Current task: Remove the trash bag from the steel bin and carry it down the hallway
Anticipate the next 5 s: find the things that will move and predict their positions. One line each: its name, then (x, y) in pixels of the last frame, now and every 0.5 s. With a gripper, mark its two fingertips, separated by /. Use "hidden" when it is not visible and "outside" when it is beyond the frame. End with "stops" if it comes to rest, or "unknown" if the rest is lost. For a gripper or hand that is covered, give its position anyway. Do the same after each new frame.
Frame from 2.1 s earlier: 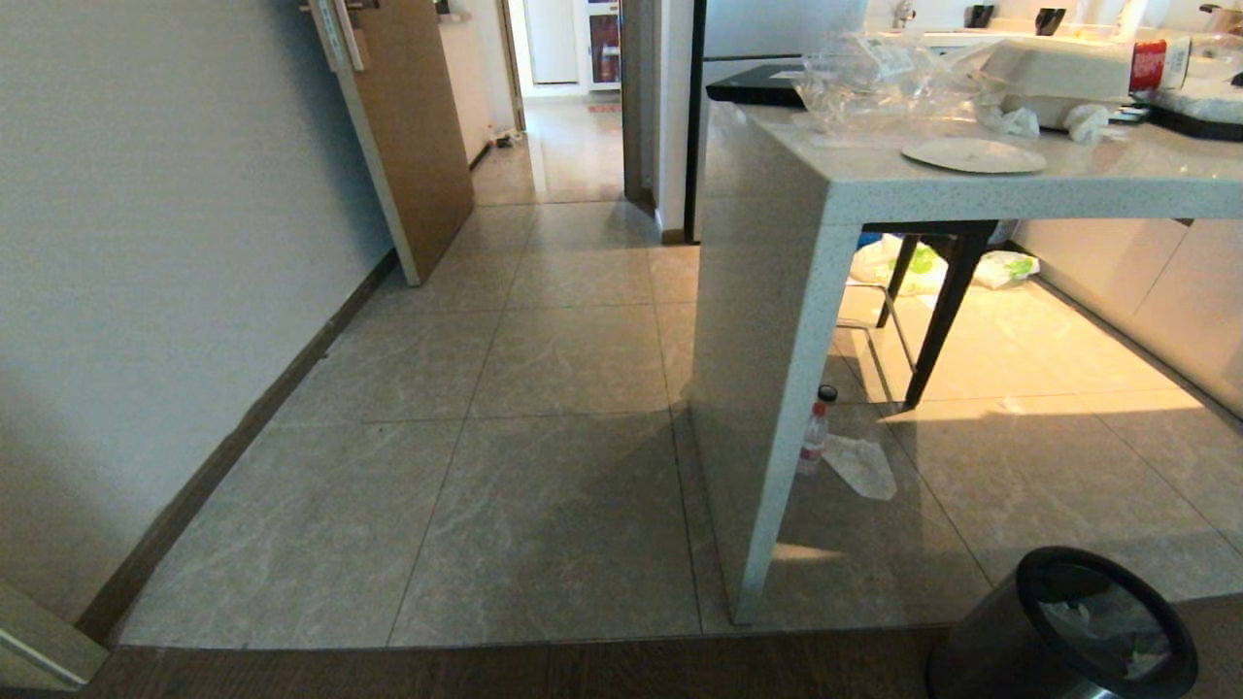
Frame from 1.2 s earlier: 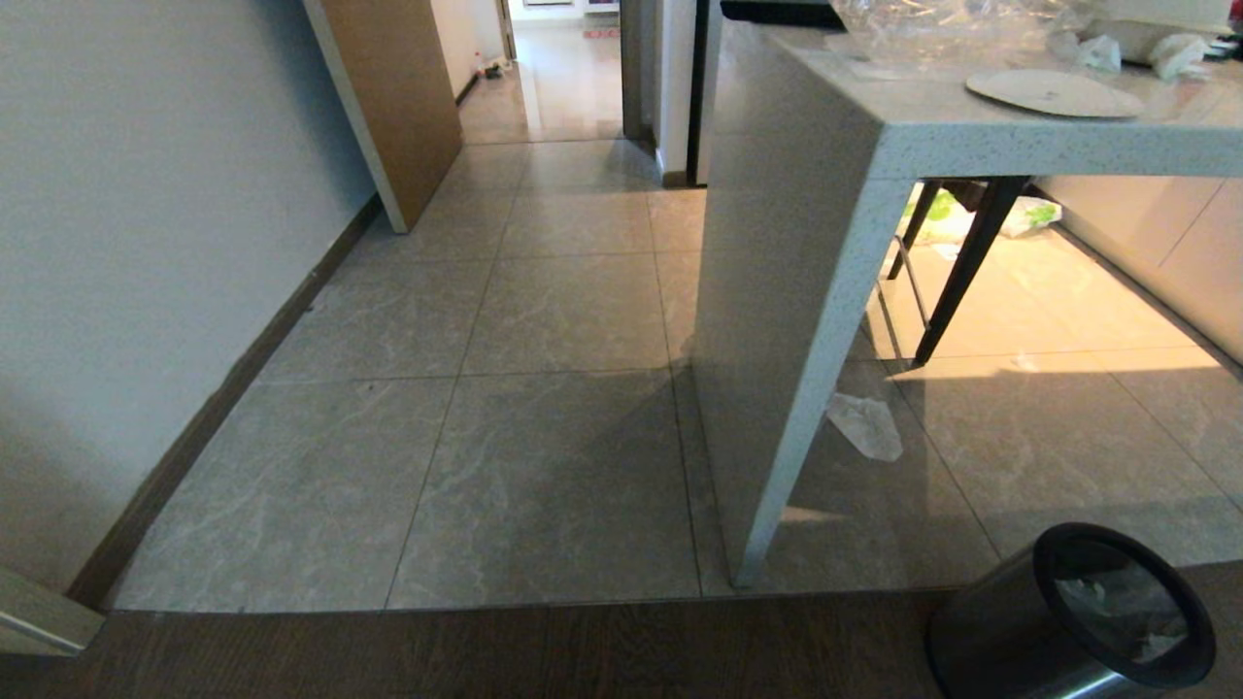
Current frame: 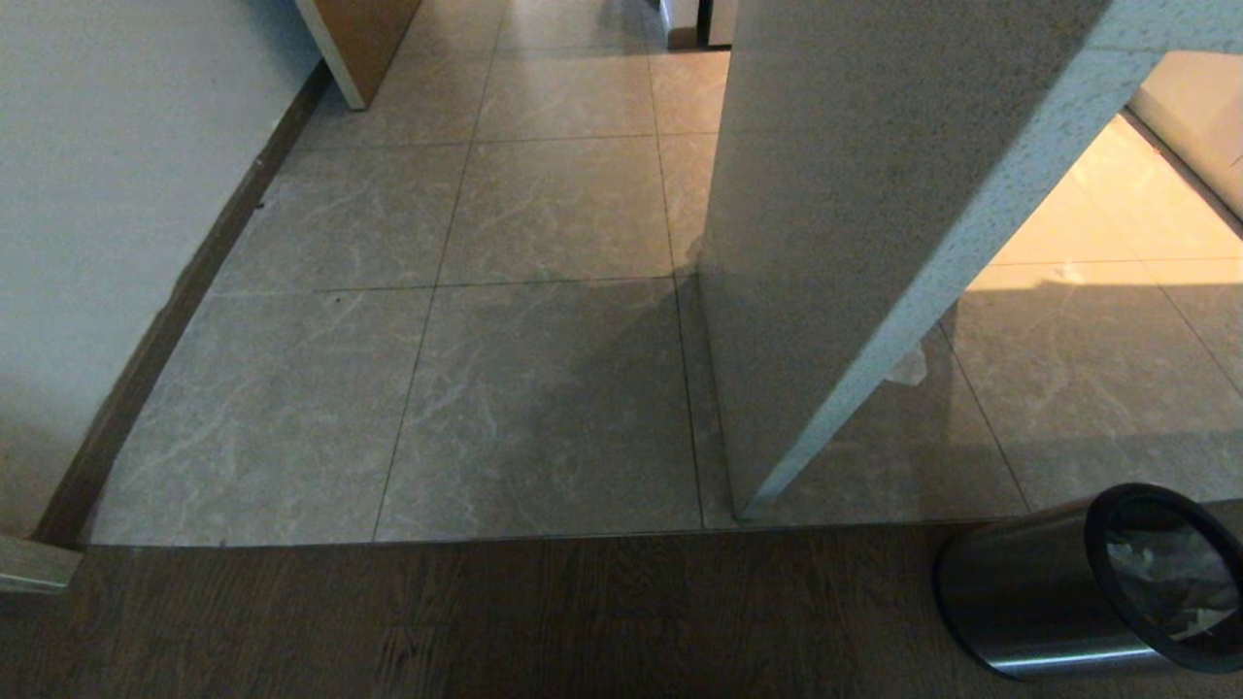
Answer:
right gripper: outside outside outside outside outside (1156, 532)/(1205, 486) (1126, 534)/(1178, 484) (1093, 524)/(1158, 494) (1052, 510)/(1137, 507) (1032, 502)/(1114, 514) (1049, 494)/(1101, 501)

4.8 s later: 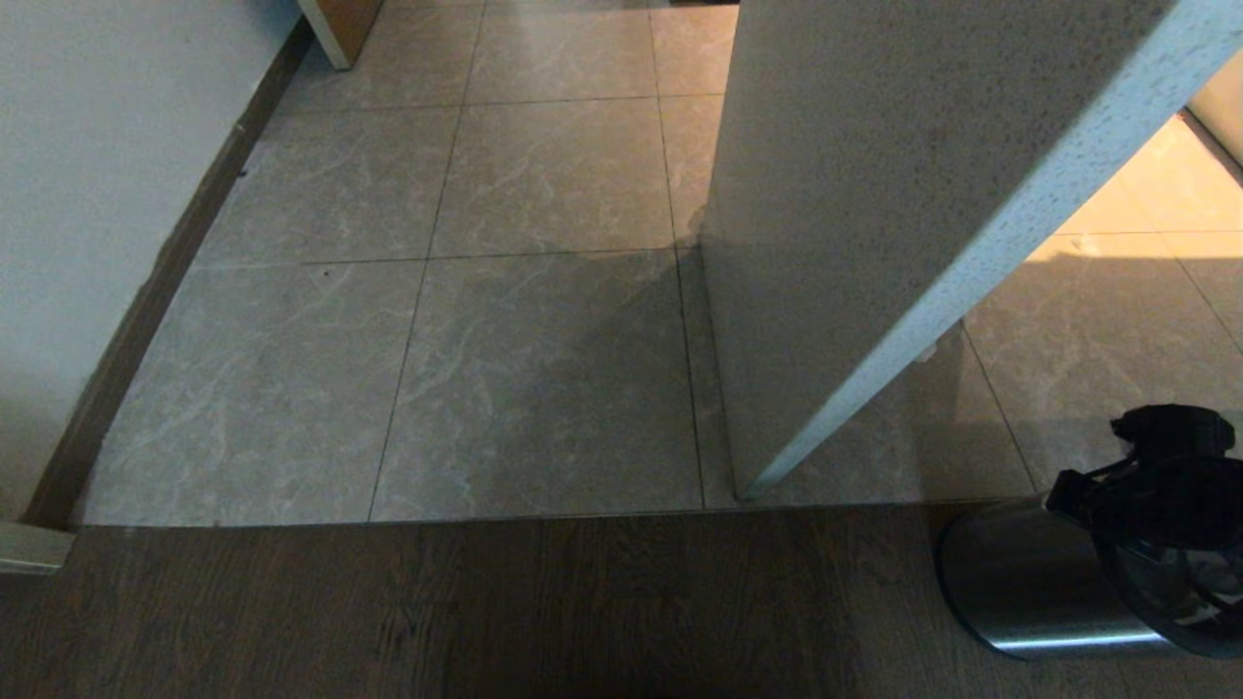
steel bin cover with black rim: (1101, 565) (1103, 550) (1163, 541) (1213, 508) (1218, 471) (1192, 449) (1162, 445) (1095, 427) (1082, 437) (1079, 449) (1075, 432)
steel bin with black base: (1097, 567) (1085, 554) (1124, 557) (1130, 540) (1098, 515) (1064, 501) (1064, 501) (1064, 501) (1070, 500) (1086, 494) (1104, 486)
white trash bag with green print: (1158, 567) (1156, 554) hidden hidden hidden hidden hidden hidden hidden hidden (1154, 483)
right gripper: (1043, 503)/(1097, 511) (1058, 481)/(1106, 487) (1159, 463)/(1202, 468) outside outside outside (1231, 381)/(1241, 377) (1179, 359)/(1228, 353) (1139, 372)/(1189, 366) (1107, 394)/(1158, 386) (1076, 393)/(1124, 383)

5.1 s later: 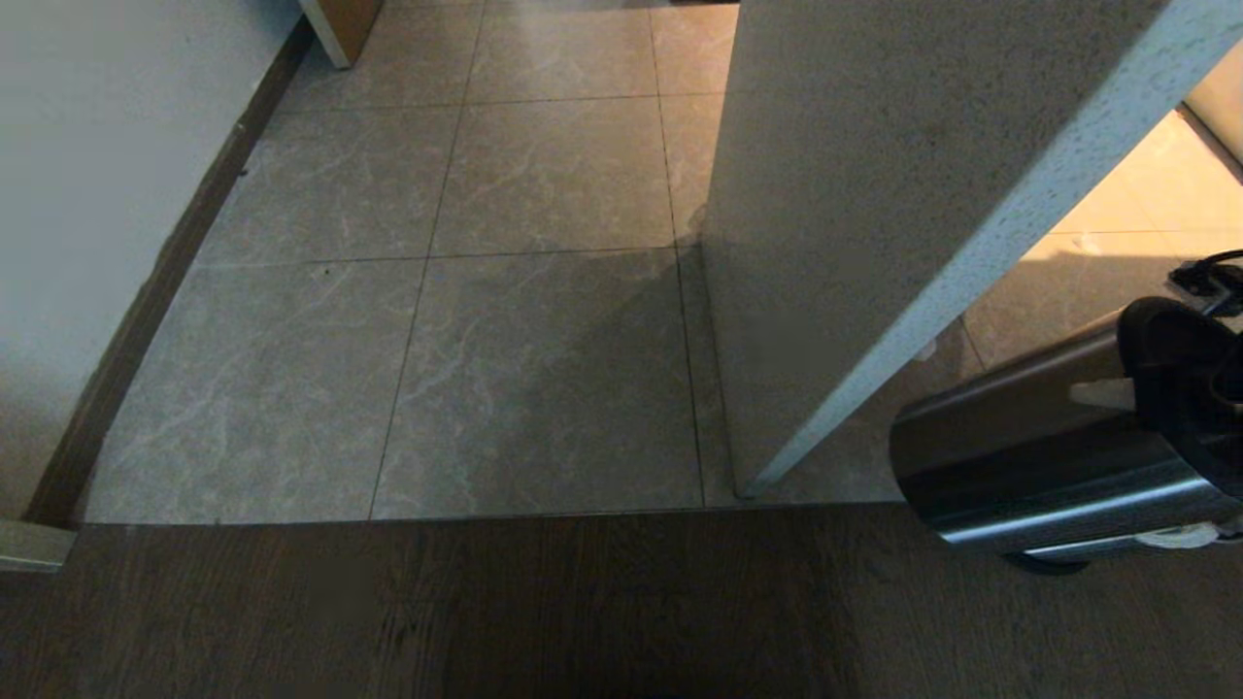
steel bin cover with black rim: (1074, 427) (998, 417) (945, 409) (930, 406) stops
right gripper: (1068, 392)/(1115, 382) (970, 394)/(1013, 384) (911, 393)/(954, 384) (893, 400)/(934, 389) (913, 401)/(953, 357) (971, 409)/(1019, 346) (1039, 474)/(1095, 402) (1079, 494)/(1141, 425) (1144, 513)/(1185, 447) (1141, 499)/(1176, 447) (1138, 485)/(1167, 447)

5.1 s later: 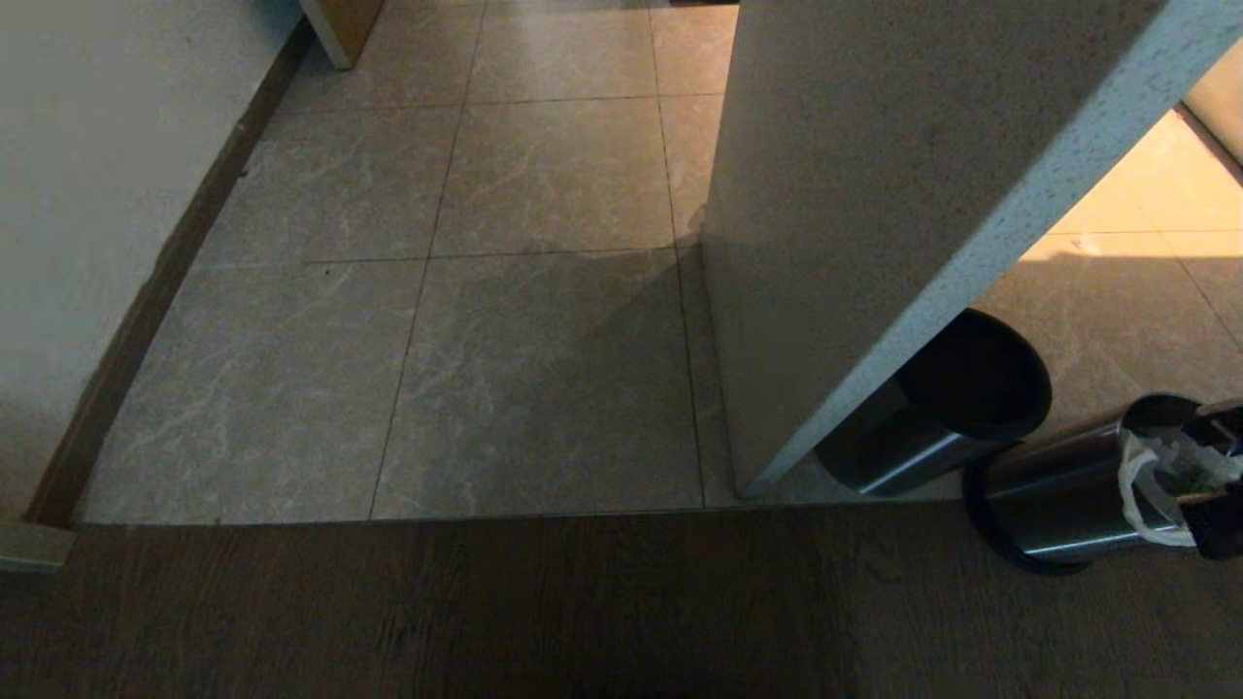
right gripper: (1138, 483)/(1165, 447) (1117, 506)/(1138, 456) (1086, 524)/(1120, 460) (1055, 519)/(1106, 451) (1058, 502)/(1092, 446) (1096, 487)/(1112, 452) (1168, 485)/(1178, 468) (1227, 485)/(1237, 470) outside outside (1231, 499)/(1241, 468)

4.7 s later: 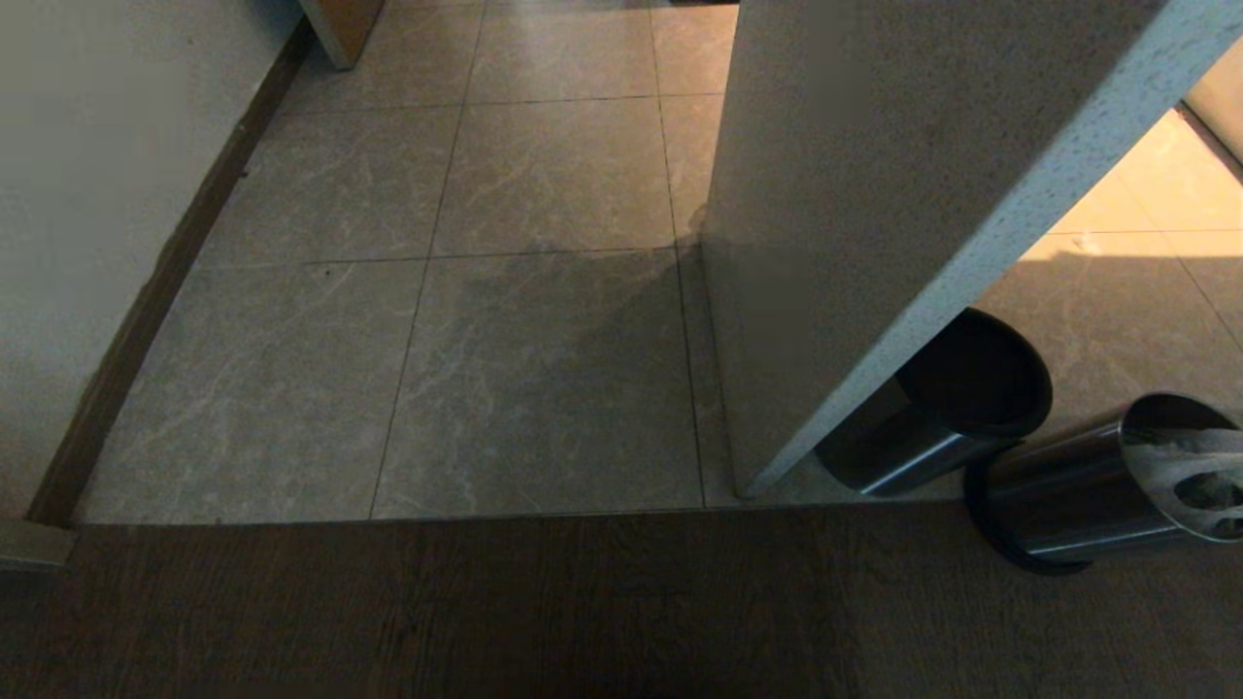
white trash bag with green print: (1171, 478) (1171, 478) (1171, 478) (1171, 478) (1168, 476) (1167, 476) (1167, 476) (1168, 474) (1175, 469) (1191, 460) (1213, 444)
right gripper: outside (1231, 499)/(1241, 468) (1213, 502)/(1232, 469) (1190, 494)/(1219, 458) (1175, 483)/(1199, 451) (1178, 483)/(1196, 449) (1181, 481)/(1195, 457) (1193, 470)/(1204, 454) (1206, 458)/(1216, 443) outside outside

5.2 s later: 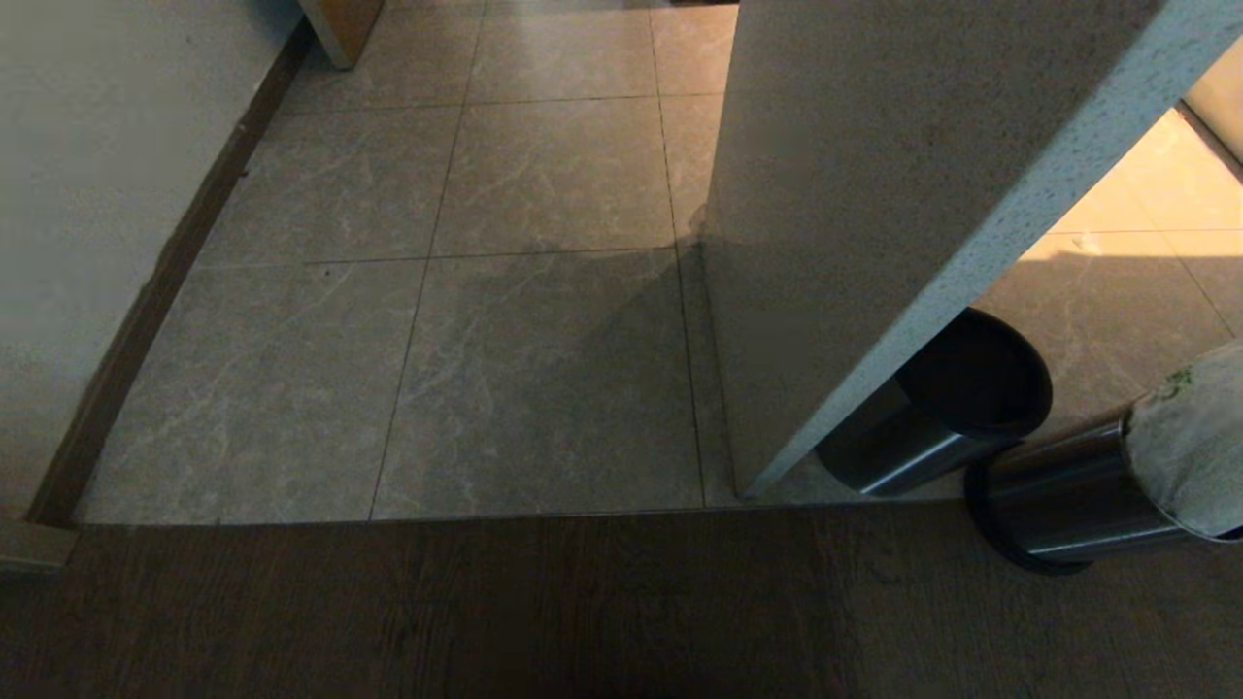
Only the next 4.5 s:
white trash bag with green print: (1224, 433) (1201, 394) (1146, 478) (1100, 583) (1094, 674) (1142, 639) (1129, 681) (1131, 659) (1122, 682) (1115, 654)

